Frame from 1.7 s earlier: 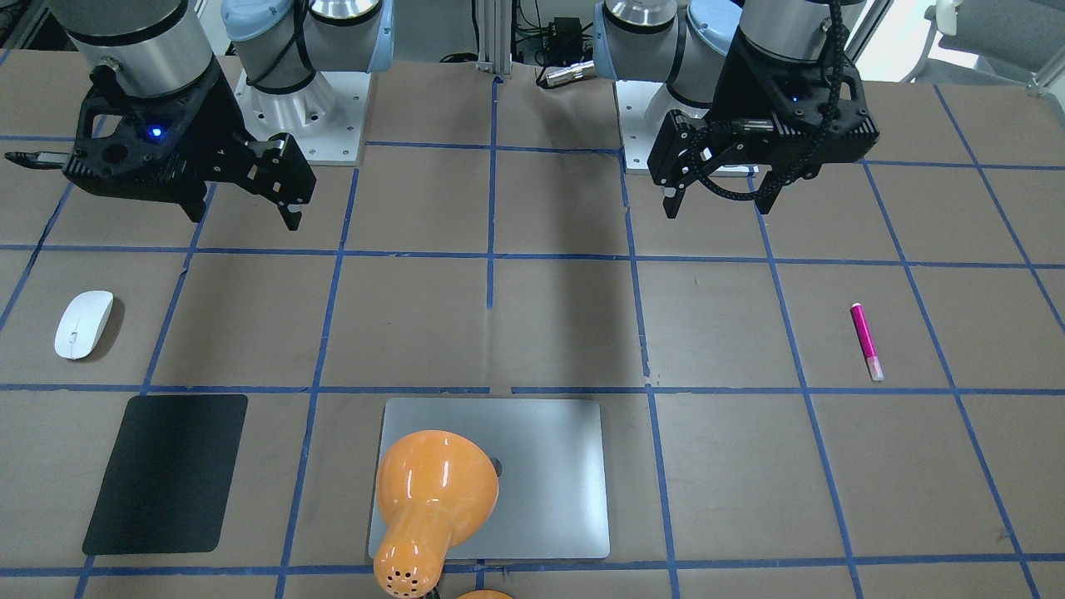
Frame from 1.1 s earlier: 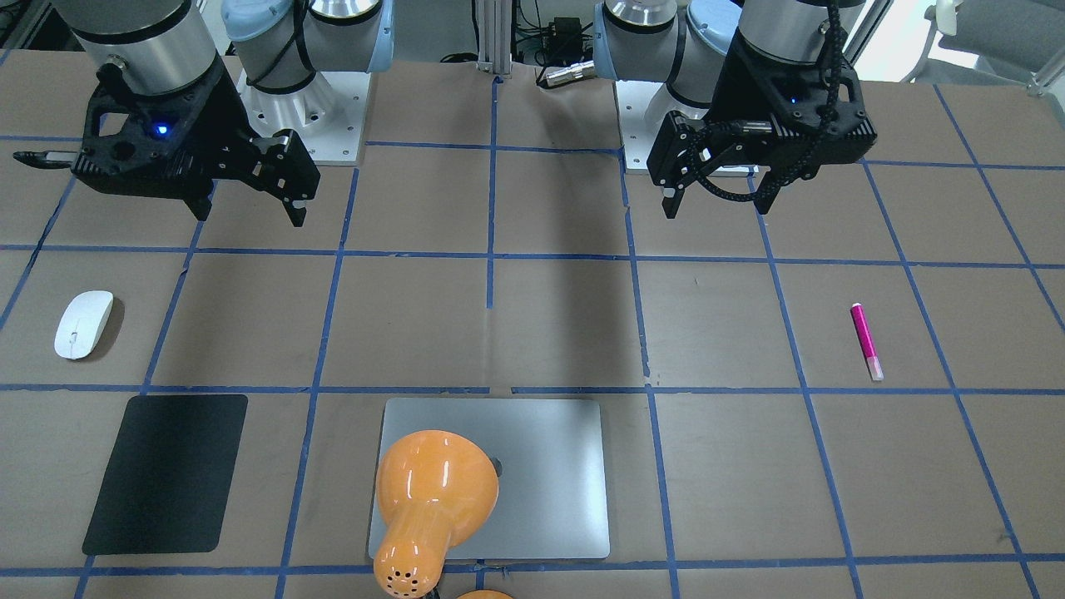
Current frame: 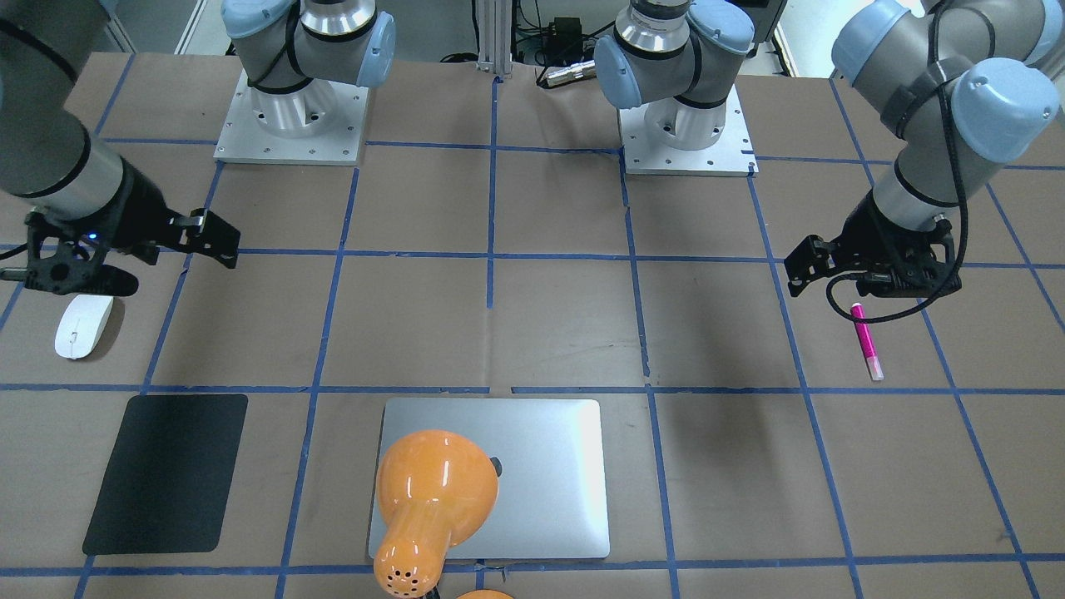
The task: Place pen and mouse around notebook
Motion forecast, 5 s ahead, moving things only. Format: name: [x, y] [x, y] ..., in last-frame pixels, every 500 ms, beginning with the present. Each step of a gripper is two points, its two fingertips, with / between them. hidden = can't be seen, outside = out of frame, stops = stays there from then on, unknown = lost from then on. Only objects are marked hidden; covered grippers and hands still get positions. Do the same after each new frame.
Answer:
white computer mouse: [83, 324] [83, 324] [83, 324] [83, 324] [83, 324] [83, 324] [103, 365] [126, 413] [150, 461] [161, 460] [166, 459]
pink pen: [865, 341] [865, 341] [865, 341] [865, 341] [865, 341] [865, 341] [796, 336] [715, 330] [634, 324] [556, 310] [507, 306]
robot's left gripper: [853, 290]/[790, 290] [883, 311]/[826, 306] [884, 321]/[832, 317] [884, 332]/[833, 327] [872, 336]/[843, 333] [864, 335]/[854, 335] [828, 338]/[819, 339] [722, 342]/[713, 345] [626, 319]/[622, 326] [545, 298]/[543, 306] [489, 305]/[488, 314]
robot's right gripper: [233, 260]/[160, 257] [119, 295]/[50, 296] [100, 311]/[38, 314] [107, 315]/[47, 314] [125, 311]/[68, 310] [118, 316]/[77, 314] [107, 331]/[67, 329] [159, 402]/[115, 402] [187, 443]/[144, 443] [200, 443]/[143, 442] [191, 433]/[120, 434]

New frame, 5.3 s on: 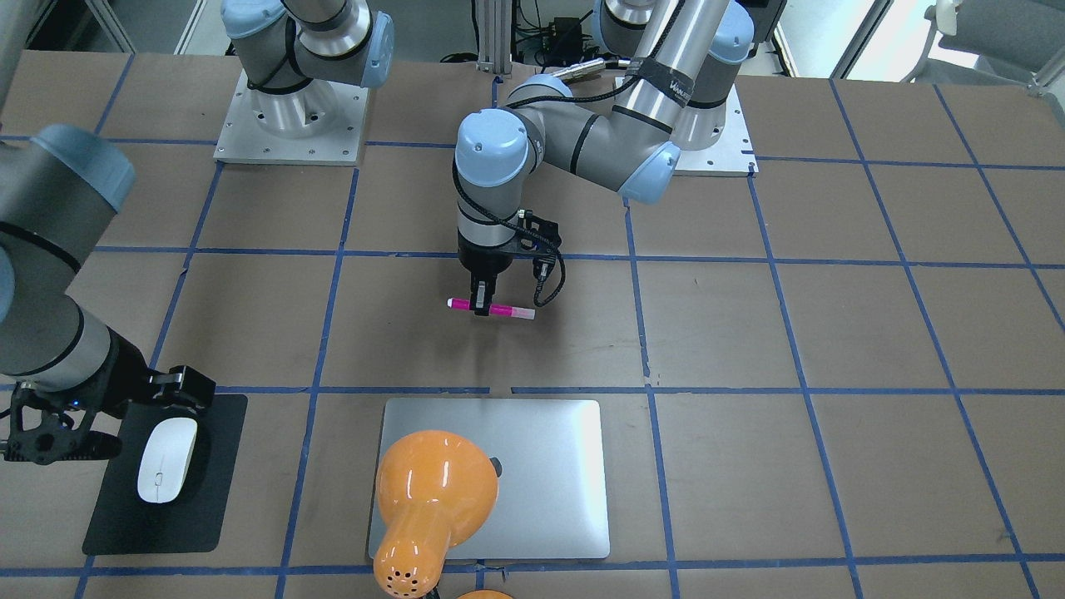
robot's left gripper: [484, 304]/[483, 312] [485, 307]/[484, 315] [484, 299]/[484, 307] [487, 292]/[485, 317] [498, 281]/[484, 326] [526, 262]/[490, 300] [590, 221]/[532, 247] [673, 203]/[599, 209] [723, 199]/[643, 198] [735, 193]/[654, 193] [735, 192]/[654, 192]
robot's right gripper: [204, 408]/[129, 410] [244, 312]/[165, 309] [284, 194]/[199, 191] [283, 180]/[197, 175] [288, 214]/[199, 209] [293, 216]/[205, 211] [302, 216]/[215, 213] stops

